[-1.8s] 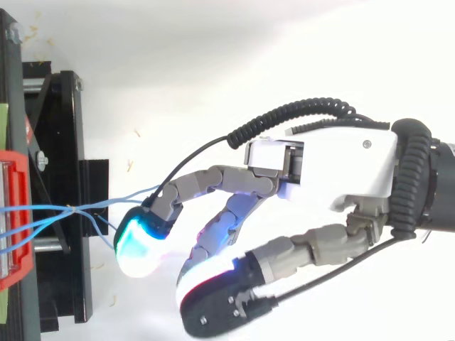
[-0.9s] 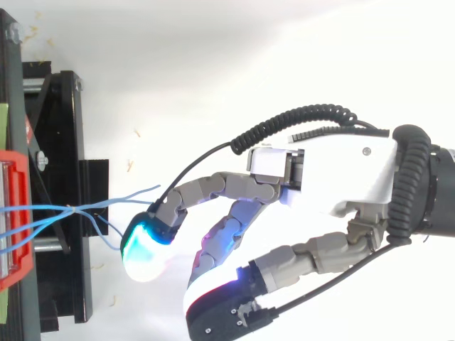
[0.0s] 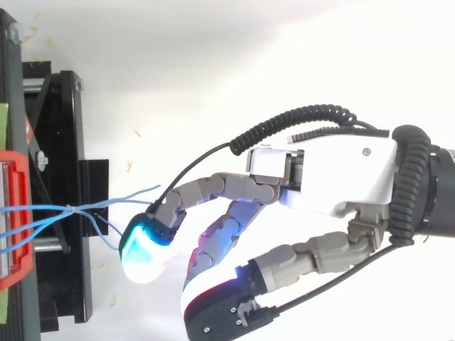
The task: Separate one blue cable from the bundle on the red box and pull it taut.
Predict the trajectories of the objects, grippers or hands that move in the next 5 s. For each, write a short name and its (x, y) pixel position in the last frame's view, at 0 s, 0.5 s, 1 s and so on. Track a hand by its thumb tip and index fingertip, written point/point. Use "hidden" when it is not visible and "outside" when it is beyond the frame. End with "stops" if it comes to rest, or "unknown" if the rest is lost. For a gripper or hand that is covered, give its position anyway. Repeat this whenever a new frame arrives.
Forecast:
blue cable: (78, 207) (78, 207) (78, 207) (78, 207) (78, 207) (78, 207) (78, 207) (80, 212) (91, 232) (85, 237) (82, 240)
tangled blue cable bundle: (70, 222) (70, 222) (70, 222) (70, 222) (70, 222) (70, 222) (70, 222) (68, 228) (70, 247) (66, 266) (61, 281)
robot hand with glowing fingertips: (188, 311)/(142, 274) (183, 305)/(137, 269) (178, 283)/(132, 248) (171, 236)/(130, 203) (164, 189)/(128, 158) (131, 186)/(96, 153) (100, 205)/(66, 171) (92, 263)/(53, 215) (97, 291)/(70, 250) (104, 293)/(88, 263) (102, 299)/(92, 276)

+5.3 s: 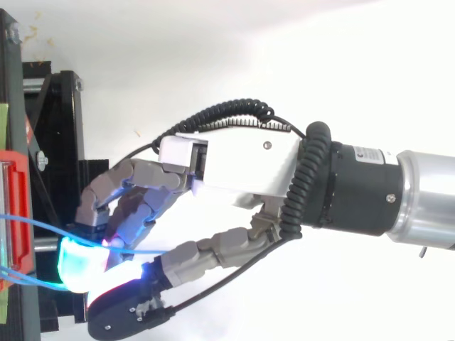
blue cable: (83, 241) (81, 234) (79, 227) (75, 227) (76, 230) (77, 228) (79, 231) (81, 228) (83, 231) (84, 241) (87, 240)
tangled blue cable bundle: (57, 285) (58, 277) (60, 270) (59, 269) (60, 269) (60, 269) (62, 268) stops
robot hand with glowing fingertips: (93, 304)/(82, 285) (99, 280)/(92, 266) (105, 256)/(102, 247) (97, 255)/(94, 252) (96, 258)/(101, 253) (94, 256)/(105, 251) (107, 257)/(124, 252) (102, 245)/(128, 250) (108, 242)/(134, 247) (115, 256)/(134, 247) (123, 255)/(134, 247)

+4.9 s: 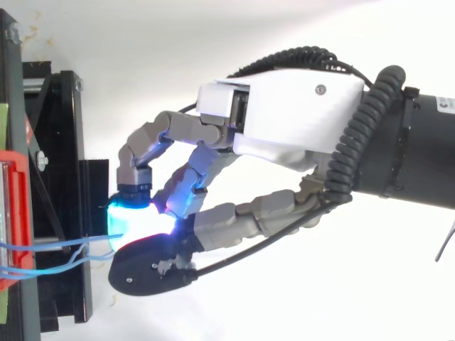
blue cable: (85, 240) (94, 237) (94, 240) (92, 244) (82, 257) (80, 257) (98, 237) (117, 216) (135, 195) (119, 194) (106, 193)
robot hand with glowing fingertips: (117, 256)/(129, 247) (148, 252)/(154, 244) (152, 252)/(156, 245) (149, 254)/(153, 247) (131, 264)/(129, 257) (122, 269)/(118, 261) (168, 250)/(165, 243) (214, 231)/(212, 225) (259, 212)/(259, 207) (237, 220)/(233, 217) (219, 227)/(211, 225)

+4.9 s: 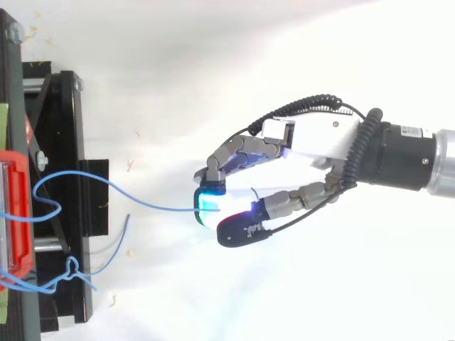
robot's hand: (233, 207) (226, 209) (229, 213) (233, 215) (232, 212) (237, 216) stops

